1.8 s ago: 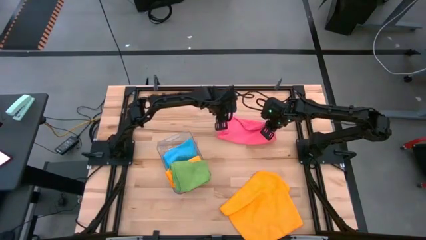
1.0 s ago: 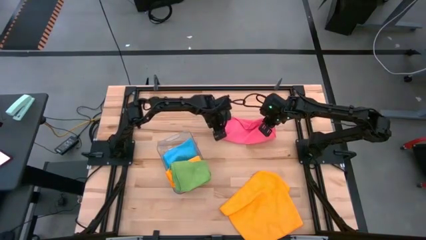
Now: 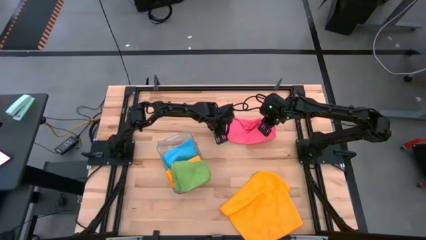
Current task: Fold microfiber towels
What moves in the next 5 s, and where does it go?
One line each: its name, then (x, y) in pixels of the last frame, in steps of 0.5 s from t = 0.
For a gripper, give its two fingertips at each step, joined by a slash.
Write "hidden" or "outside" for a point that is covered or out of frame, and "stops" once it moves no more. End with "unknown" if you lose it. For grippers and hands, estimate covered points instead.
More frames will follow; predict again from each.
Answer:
robot's left gripper: (220, 129)/(222, 133) (223, 129)/(224, 132) (221, 133)/(221, 133) (216, 134)/(217, 135) (223, 124)/(225, 131) (223, 124)/(225, 129) (226, 125)/(227, 130) (232, 128)/(233, 132) (223, 134)/(220, 143) (218, 134)/(215, 143) (222, 135)/(219, 143)
robot's right gripper: (262, 122)/(263, 121) (262, 122)/(262, 121) (261, 122)/(262, 122) (262, 123)/(262, 122) (265, 125)/(265, 124) (269, 125)/(270, 124) (267, 124)/(272, 120) (258, 134)/(262, 129) (257, 138)/(261, 133) stops

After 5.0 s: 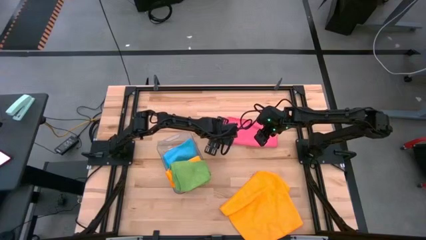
robot's left gripper: (222, 135)/(219, 143) (220, 138)/(219, 141) (222, 142)/(222, 143) (218, 144)/(218, 144) (221, 145)/(221, 146) (226, 145)/(226, 146) (229, 146)/(229, 146) (226, 142)/(226, 147) (226, 136)/(224, 149) (225, 138)/(223, 147) (223, 143)/(223, 143)
robot's right gripper: (255, 137)/(259, 133) (255, 138)/(259, 133) (243, 138)/(246, 131) (232, 151)/(235, 141) (238, 154)/(240, 144) (230, 151)/(231, 141) (228, 147)/(229, 140) (229, 145)/(229, 145) (230, 142)/(231, 142) (232, 139)/(233, 138) (232, 147)/(232, 145)

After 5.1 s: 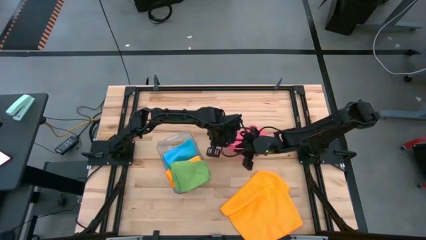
pink microfiber towel: (244, 141) (238, 145) (237, 149) (236, 152) stops
robot's left gripper: (221, 145)/(221, 145) (220, 149)/(220, 150) (216, 156)/(216, 157) (220, 158)/(220, 159) (222, 158)/(221, 158) (232, 155)/(232, 156) (238, 152)/(238, 153) (242, 148)/(242, 149) (245, 142)/(244, 145) (238, 138)/(236, 146) (231, 145)/(230, 152)
robot's right gripper: (233, 149)/(235, 146) (244, 147)/(247, 141) (235, 147)/(238, 142) (231, 149)/(234, 143) (243, 147)/(245, 142) (246, 149)/(249, 145) stops

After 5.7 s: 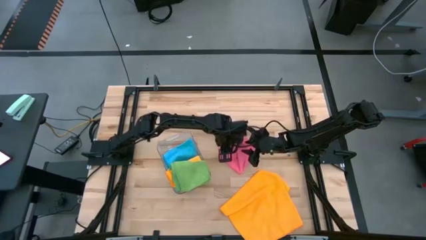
robot's left gripper: (228, 148)/(228, 153) (224, 141)/(224, 144) (216, 137)/(216, 140) (216, 137)/(216, 139) (217, 135)/(217, 137) (218, 136)/(218, 137) (222, 141)/(222, 143) (230, 145)/(230, 148) (235, 148)/(235, 153) stops
robot's right gripper: (242, 151)/(246, 142) (239, 150)/(243, 142) (236, 152)/(239, 145) (238, 148)/(238, 147) (239, 145)/(239, 144) (249, 142)/(249, 142) (251, 140)/(251, 139) (250, 139)/(251, 138) (257, 146)/(258, 141) (250, 147)/(253, 142) (252, 148)/(254, 144)

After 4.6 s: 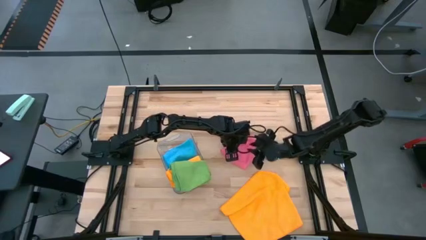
robot's left gripper: (234, 148)/(235, 152) (232, 148)/(233, 152) (232, 148)/(233, 152) (230, 148)/(231, 152) (229, 148)/(230, 152) (230, 146)/(231, 150) (224, 156)/(221, 163) (223, 160)/(220, 166) (222, 160)/(220, 165) (223, 158)/(221, 163) (233, 158)/(228, 166)
robot's right gripper: (248, 148)/(251, 144) (249, 149)/(252, 144) (243, 150)/(244, 147) (245, 151)/(245, 149) (256, 142)/(257, 141) (248, 152)/(248, 151) (251, 157)/(253, 152) (252, 158)/(253, 155) (259, 160)/(259, 159) (263, 145)/(263, 143) (255, 134)/(255, 133)

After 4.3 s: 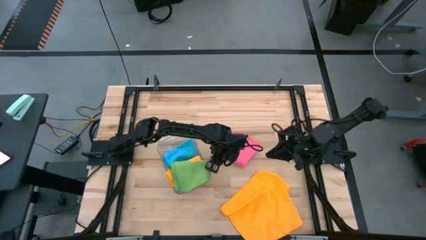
pink microfiber towel: (242, 149) (242, 149) (242, 149) (241, 149) (239, 149) (238, 150) stops
robot's left gripper: (222, 158)/(219, 163) (230, 159)/(227, 167) (235, 153)/(231, 160) (233, 157)/(229, 165) (234, 155)/(230, 163) (232, 157)/(230, 161) (227, 162)/(227, 162) (229, 161)/(229, 161) (230, 160)/(229, 161) (230, 162)/(230, 162) (234, 154)/(233, 155)
robot's right gripper: (265, 157)/(265, 155) (260, 134)/(260, 132) (251, 133)/(252, 132) (247, 132)/(248, 131) (246, 132)/(247, 131) (246, 139)/(247, 139) (247, 146)/(248, 145) (244, 151)/(244, 150) (246, 145)/(247, 144) (239, 147)/(240, 146) (239, 151)/(240, 150)

